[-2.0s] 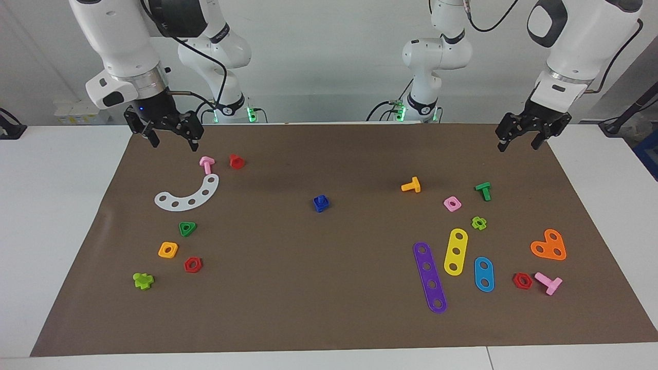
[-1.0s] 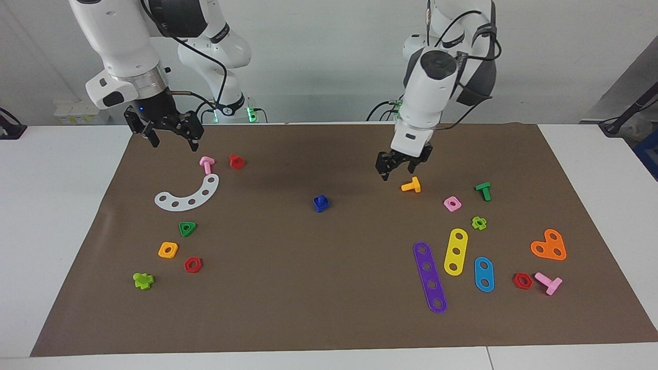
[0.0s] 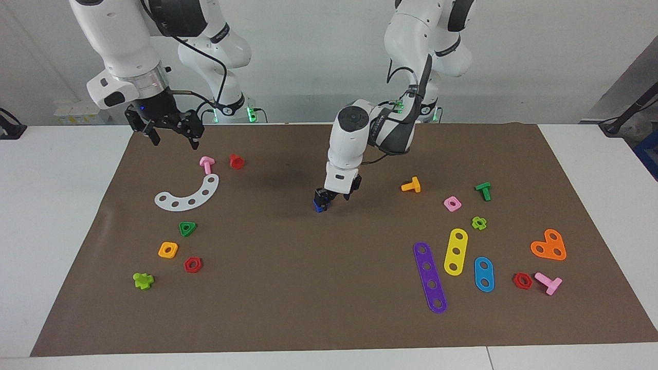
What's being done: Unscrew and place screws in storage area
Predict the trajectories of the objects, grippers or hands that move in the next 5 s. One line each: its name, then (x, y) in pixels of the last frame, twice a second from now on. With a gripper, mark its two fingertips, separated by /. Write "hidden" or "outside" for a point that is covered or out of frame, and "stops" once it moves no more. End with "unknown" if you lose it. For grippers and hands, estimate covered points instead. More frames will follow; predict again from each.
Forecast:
blue square nut: (322, 202) (322, 202) (322, 202) (322, 202) (322, 202) (320, 201) (324, 200) (353, 204) (396, 207) (423, 216) (424, 220)
robot's left gripper: (324, 207)/(344, 197) (320, 210)/(340, 201) (318, 214)/(336, 206) (313, 209)/(329, 202) (316, 208)/(328, 203) (311, 205)/(322, 200) (328, 206)/(339, 199) (363, 213)/(375, 208) (399, 214)/(412, 212) (417, 218)/(430, 219) (416, 214)/(442, 215)
robot's right gripper: (159, 143)/(195, 147) (159, 143)/(195, 147) (159, 143)/(195, 147) (158, 142)/(193, 147) (158, 142)/(193, 147) (157, 144)/(193, 148) (165, 157)/(200, 161) (223, 171)/(256, 173) (287, 197)/(317, 197) (301, 203)/(328, 202) (304, 204)/(326, 204)

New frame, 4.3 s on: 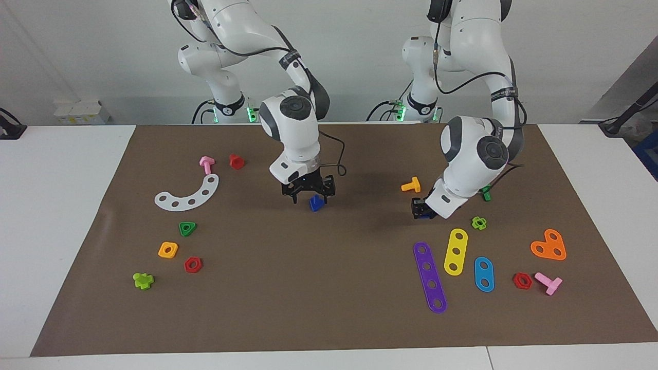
blue triangle-head screw: (317, 203) (317, 203) (317, 203) (317, 203) (316, 203) (304, 203) (262, 203) (227, 214) (223, 223) stops
robot's left gripper: (414, 215)/(427, 214) (416, 216)/(434, 217) (432, 202)/(459, 202) (475, 159)/(505, 160) (503, 145)/(534, 145) (520, 153)/(553, 151) (525, 150)/(561, 148) (508, 144)/(542, 144) (504, 139)/(538, 139) (505, 136)/(540, 136) (508, 136)/(542, 135)
robot's right gripper: (296, 201)/(324, 202) (304, 203)/(329, 202) (307, 205)/(322, 205) (307, 204)/(321, 204) (308, 203)/(319, 203) (307, 201)/(312, 201) (254, 202)/(260, 202) (222, 213)/(228, 213) (217, 222)/(223, 222) (205, 219)/(228, 220) (181, 197)/(213, 199)

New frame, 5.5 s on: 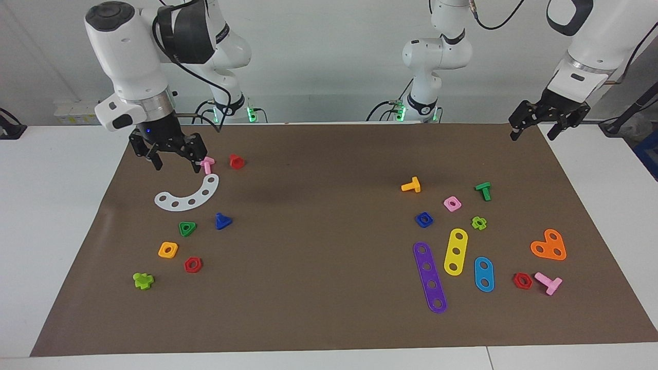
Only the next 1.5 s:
robot's right gripper: (162, 169)/(197, 172) (163, 147)/(200, 149) (166, 142)/(203, 144) (166, 143)/(203, 145)

